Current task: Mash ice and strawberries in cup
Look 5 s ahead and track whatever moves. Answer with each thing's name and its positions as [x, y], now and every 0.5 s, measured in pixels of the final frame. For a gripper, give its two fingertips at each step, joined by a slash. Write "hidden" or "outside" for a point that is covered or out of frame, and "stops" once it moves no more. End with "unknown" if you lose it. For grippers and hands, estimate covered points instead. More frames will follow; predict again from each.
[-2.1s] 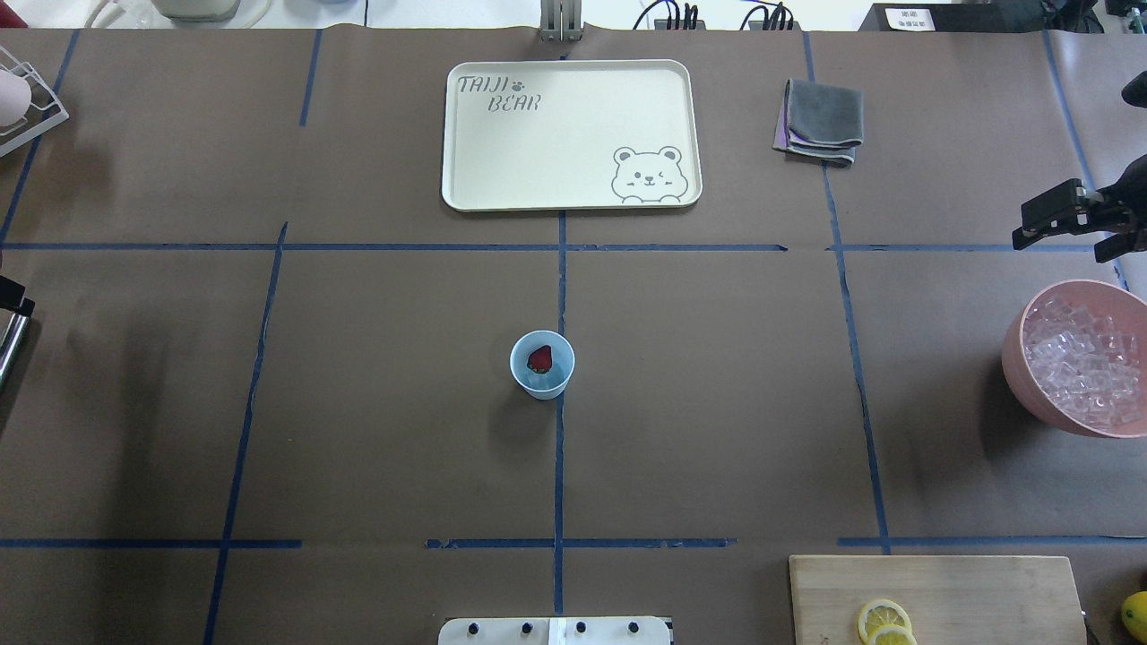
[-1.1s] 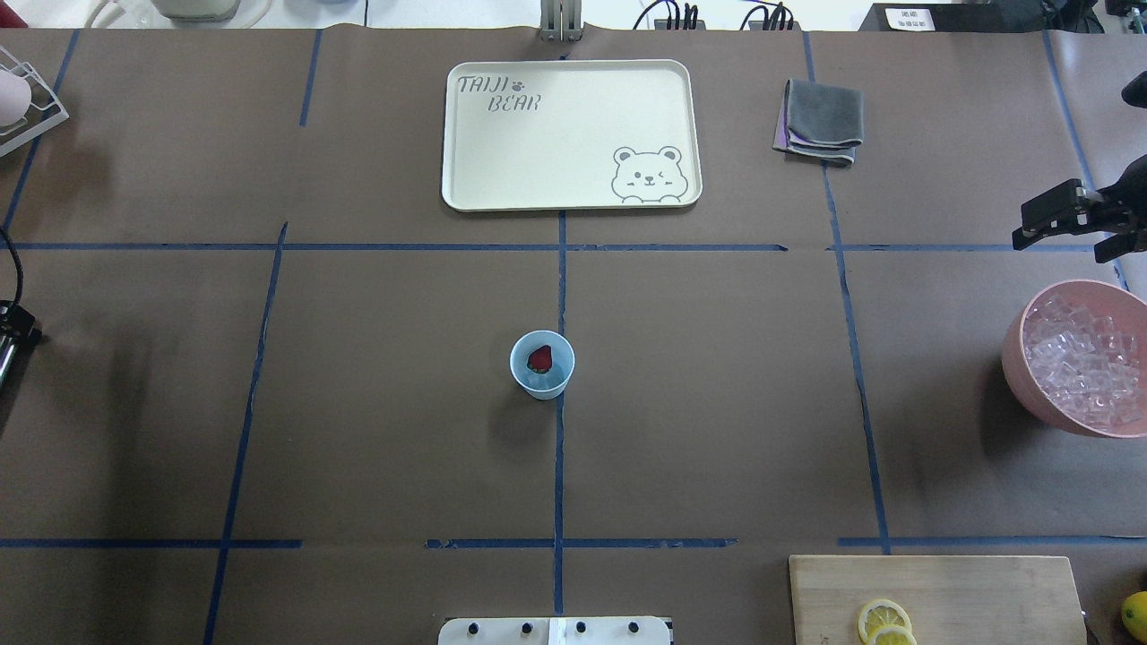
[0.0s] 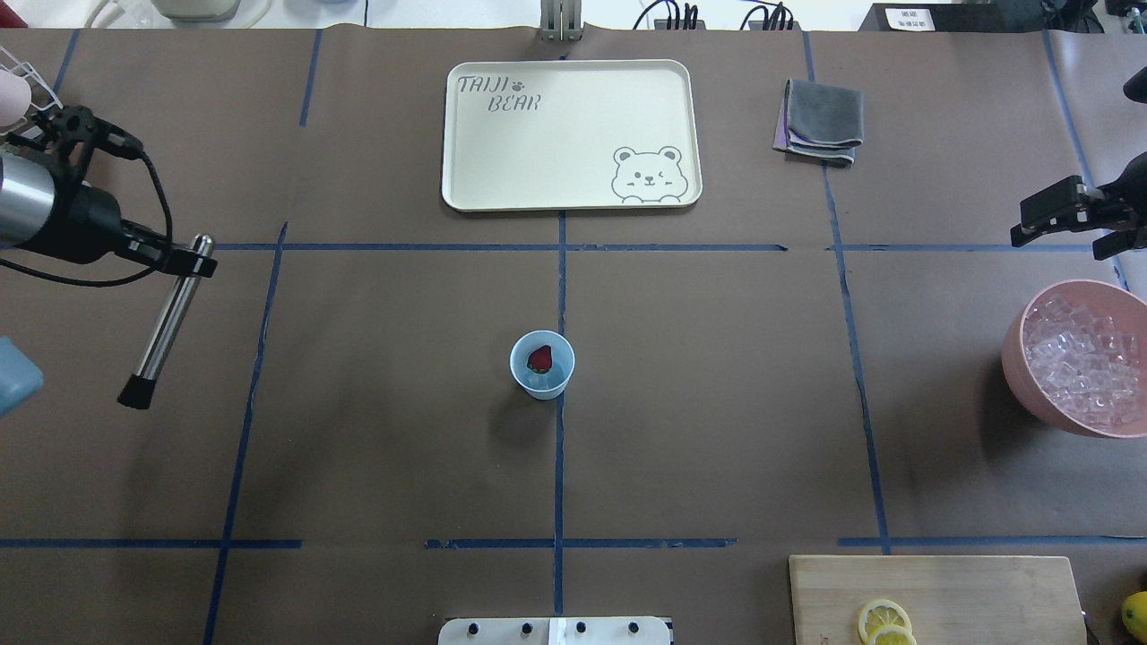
steel muddler with black tip: [167, 322] [390, 310] [528, 303] [549, 299] [555, 307] [554, 321] [554, 330] [561, 328] [569, 310] [503, 273] [375, 268]
robot's left gripper: [200, 260]/[215, 268] [418, 242]/[434, 256] [547, 237]/[565, 255] [567, 233]/[586, 253] [569, 247]/[587, 266] [570, 274]/[588, 293] [563, 285]/[580, 302] [573, 280]/[590, 298] [591, 252]/[611, 271] [533, 208]/[554, 227] [386, 167]/[407, 182]

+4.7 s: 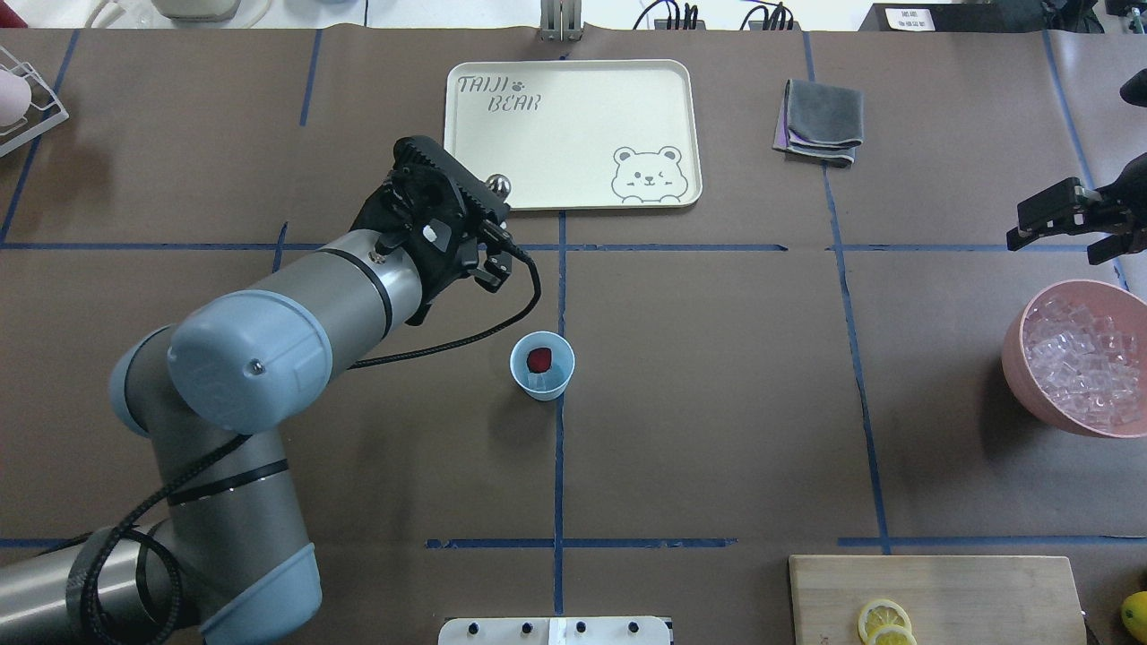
steel muddler with black tip: [457, 253] [303, 282] [150, 312] [20, 335] hidden hidden hidden hidden hidden hidden [2, 308]
robot's left gripper: [476, 188]/[496, 206] [296, 177]/[318, 190] [117, 240]/[140, 247] [27, 281]/[52, 286] outside/[7, 303] outside outside outside/[2, 301] outside/[4, 300] outside/[7, 300] outside/[17, 301]

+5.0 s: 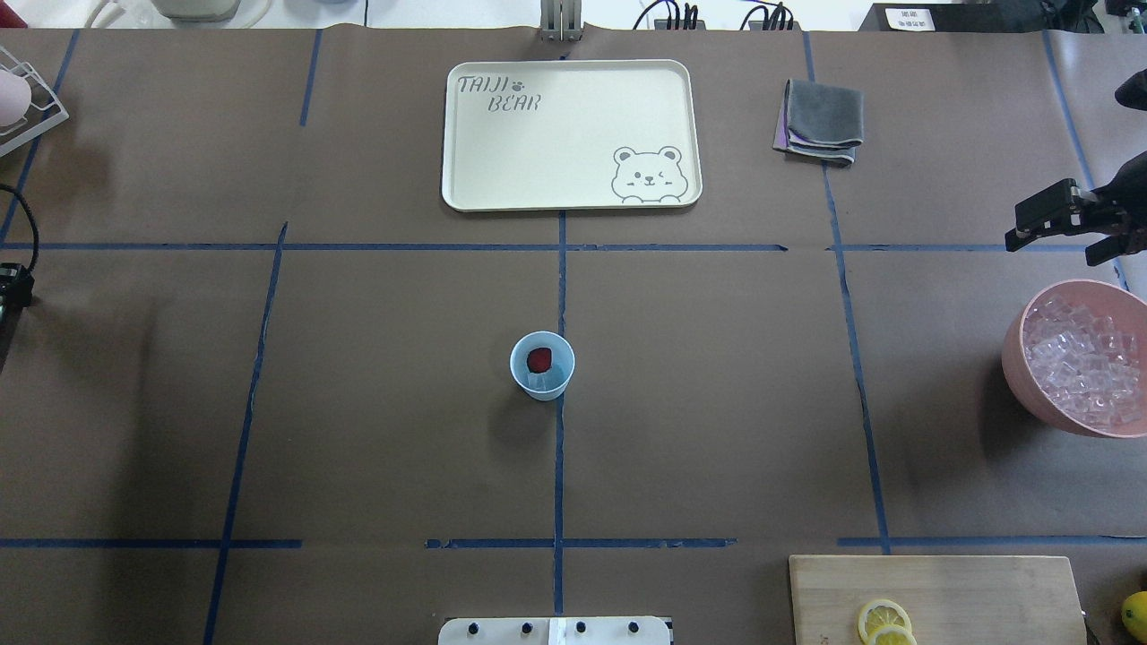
robot's left gripper: outside/[18, 301] outside/[34, 296] outside outside outside outside outside outside outside outside outside
robot's right gripper: [1008, 245]/[1083, 258] [1008, 244]/[1083, 257] [1056, 224]/[1132, 232] outside outside outside outside outside stops

